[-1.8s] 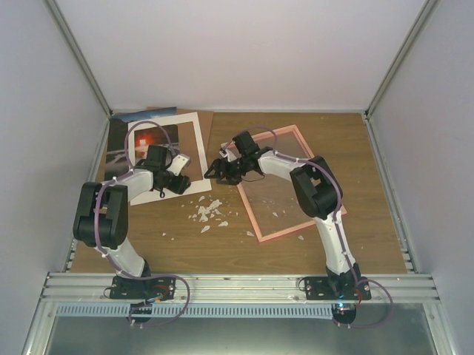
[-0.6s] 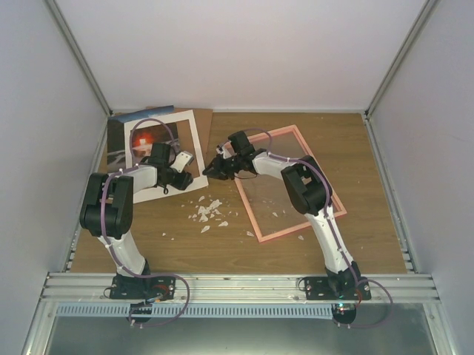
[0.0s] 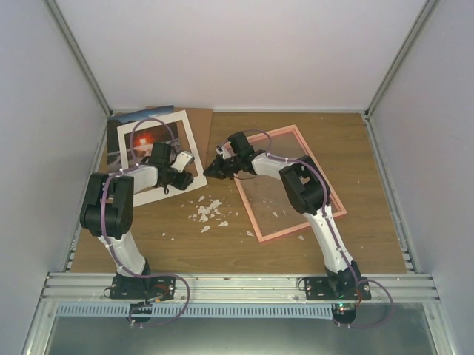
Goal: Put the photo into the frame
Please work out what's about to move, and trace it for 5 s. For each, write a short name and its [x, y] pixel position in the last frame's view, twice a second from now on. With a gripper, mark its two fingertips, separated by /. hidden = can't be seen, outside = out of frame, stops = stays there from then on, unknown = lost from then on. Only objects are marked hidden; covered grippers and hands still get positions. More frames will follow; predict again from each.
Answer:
white mat border: [159, 157] [164, 155] [170, 157] [167, 161] [168, 162] [191, 165] [222, 166] [265, 166] [278, 176] [280, 175] [286, 175]
robot's left gripper: [183, 176]/[193, 181] [184, 177]/[194, 182] [189, 176]/[199, 181] [194, 174]/[203, 179] [197, 174]/[206, 179] [188, 164]/[204, 174] [179, 161]/[199, 176] [182, 163]/[200, 177] stops
robot's right gripper: [204, 174]/[204, 174] [208, 175]/[208, 175] [212, 179]/[212, 179] [210, 178]/[211, 179] [207, 177]/[210, 179] [215, 172]/[215, 172] [264, 177]/[264, 177] [310, 182]/[310, 182] [324, 192]/[324, 192] [328, 188]/[328, 188] [333, 190]/[333, 190]

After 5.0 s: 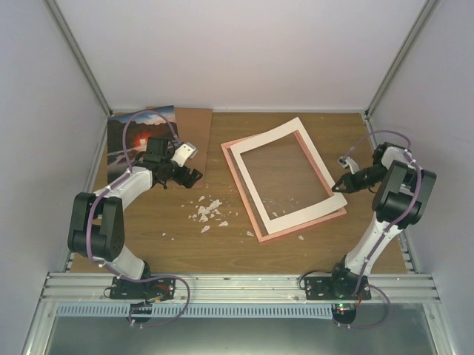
white mat border: [286, 175] [281, 177] [280, 179] [279, 180] [275, 180] [271, 181] stops
pink picture frame: [281, 180] [281, 180] [280, 180] [279, 181] [275, 181] [271, 182] stops
robot's left gripper: [184, 162]/[202, 175] [184, 163]/[202, 176] [184, 162]/[202, 175] [184, 161]/[202, 174] [187, 161]/[202, 172] [200, 165]/[213, 176] [212, 164]/[222, 174] [209, 160]/[222, 171] [154, 154]/[173, 160] [105, 173]/[128, 169] [104, 186]/[123, 178]
robot's right gripper: [333, 190]/[333, 190] [327, 194]/[327, 194] [322, 195]/[331, 193] [334, 181]/[346, 178] [323, 185]/[334, 185] [313, 200]/[322, 202] [312, 210]/[320, 210] [318, 205]/[328, 202] [298, 164]/[310, 155] [240, 160]/[249, 152] [207, 164]/[215, 158]

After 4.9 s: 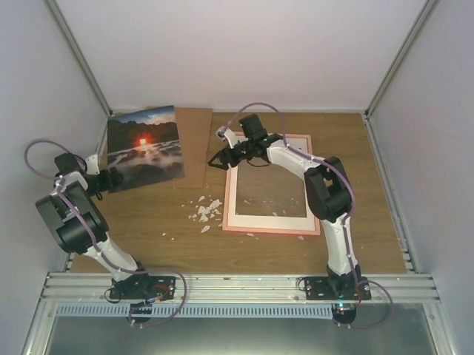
sunset photo: [144, 148] [144, 148] [144, 148] [145, 149] [145, 149] [145, 147] [146, 147] [147, 147] [149, 146] [150, 145] [149, 132]
robot's left gripper: [102, 185]/[122, 177] [107, 189]/[124, 180] [121, 183]/[135, 180] [109, 188]/[126, 180] [105, 187]/[121, 178] [112, 180]/[125, 172] [130, 180]/[141, 172] [133, 171]/[142, 162] [125, 165]/[132, 156] [122, 164]/[123, 163] [123, 139]/[123, 139]
robot's right gripper: [209, 164]/[217, 157] [187, 166]/[197, 160] [182, 161]/[191, 158] [172, 162]/[180, 159] [173, 168]/[179, 166] [175, 168]/[180, 167] [175, 170]/[179, 169] [175, 170]/[179, 169] [175, 170]/[179, 169] [172, 172]/[180, 169] [183, 147]/[199, 140]

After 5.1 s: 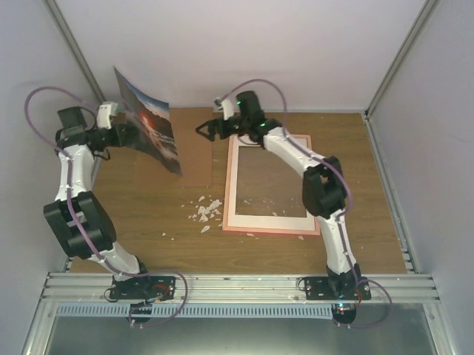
sunset photo: [148, 127] [193, 131] [246, 153] [257, 161] [261, 164] [260, 163] [259, 166] [263, 173] [270, 178] stops
robot's left gripper: [135, 128]/[135, 128] [198, 142]/[198, 142] [249, 183]/[249, 183] [263, 192]/[263, 192] [268, 194]/[268, 194] [269, 195]/[271, 197] [244, 168]/[258, 181] [223, 163]/[240, 175] [212, 158]/[230, 170] [208, 158]/[226, 168] [207, 157]/[225, 168]
robot's right gripper: [197, 130]/[213, 123] [264, 139]/[279, 142] [291, 158]/[303, 171] [294, 160]/[303, 177] [293, 163]/[299, 173] [289, 168]/[290, 170] [296, 170]/[296, 170] [297, 163]/[297, 163] [307, 169]/[307, 169] stops

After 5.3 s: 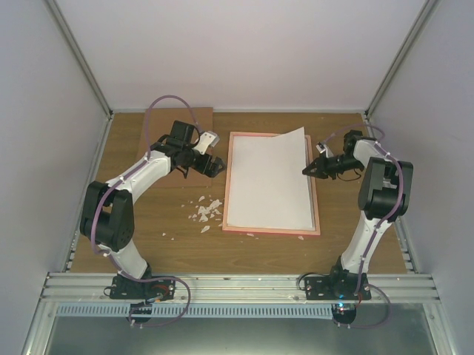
robot's left gripper: [206, 157]/[224, 167] [205, 157]/[224, 167] [203, 159]/[222, 169] [205, 170]/[220, 181] [209, 189]/[217, 197] [224, 185]/[230, 192] [201, 166]/[214, 176] [161, 156]/[180, 164] [157, 177]/[176, 184] [138, 165]/[160, 168] [128, 162]/[147, 160]
robot's right gripper: [303, 173]/[303, 173] [300, 171]/[310, 176] [306, 167]/[319, 170] [301, 172]/[312, 171] [300, 180]/[309, 179] [303, 168]/[312, 168] [283, 156]/[292, 155] [235, 158]/[245, 155] [211, 165]/[223, 165] [204, 162]/[218, 165] [204, 160]/[219, 164]

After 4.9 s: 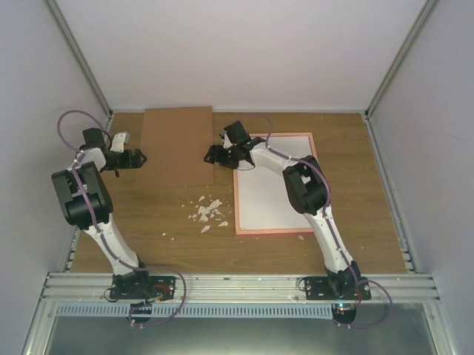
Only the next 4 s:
brown backing board: [176, 146] [176, 147] [177, 149] [178, 151] [201, 154] [215, 159] [216, 157] [213, 143] [220, 116]
robot's left gripper: [126, 160]/[146, 159] [132, 165]/[149, 162] [135, 166]/[150, 166] [140, 176]/[154, 177] [162, 176]/[175, 178] [176, 179]/[186, 181] [176, 179]/[186, 180] [169, 177]/[183, 178] [148, 127]/[167, 129]
robot's right gripper: [205, 160]/[220, 164] [201, 159]/[214, 163] [201, 166]/[210, 170] [206, 162]/[214, 165] [231, 167]/[239, 170] [247, 174]/[257, 179] [248, 171]/[252, 174] [246, 153]/[247, 153] [250, 117]/[250, 117]

